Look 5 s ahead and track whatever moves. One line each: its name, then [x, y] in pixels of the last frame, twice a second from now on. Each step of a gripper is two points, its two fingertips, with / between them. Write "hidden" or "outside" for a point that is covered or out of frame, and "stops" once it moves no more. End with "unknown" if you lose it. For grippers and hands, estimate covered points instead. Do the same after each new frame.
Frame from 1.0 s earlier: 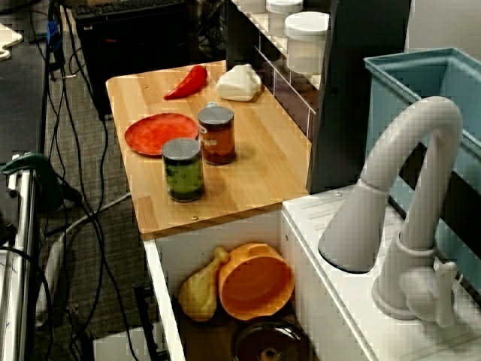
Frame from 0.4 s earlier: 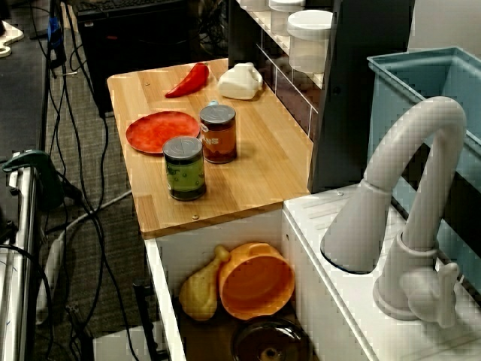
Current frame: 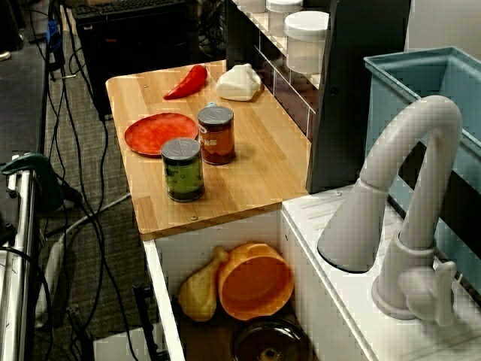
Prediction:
black robot gripper: outside [68, 141]/[79, 138] [95, 152]/[106, 148] [127, 195]/[137, 190] [157, 211]/[167, 205] [188, 204]/[197, 198] [204, 191]/[213, 184] [200, 216]/[207, 211] [198, 247]/[204, 245] [213, 253]/[218, 250] [225, 233]/[230, 230]

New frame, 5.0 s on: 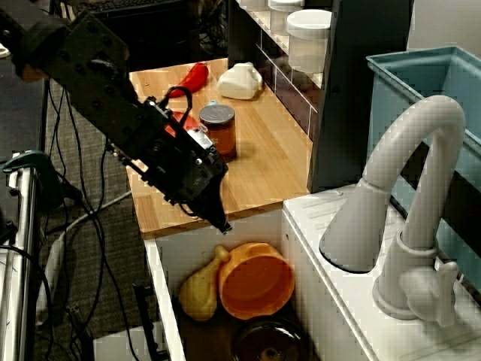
green can: hidden [183, 170] [183, 170] [183, 170] [183, 170] [183, 170] [183, 167] [181, 160] [181, 157] [181, 157] [181, 152]
black robot gripper: [225, 233]/[230, 230] [234, 226]/[239, 223] [236, 219]/[242, 216] [237, 213]/[243, 210] [225, 211]/[231, 209] [212, 207]/[218, 204] [216, 193]/[221, 190] [218, 184]/[223, 181] [212, 184]/[217, 181] [190, 190]/[194, 188] [190, 179]/[195, 177]

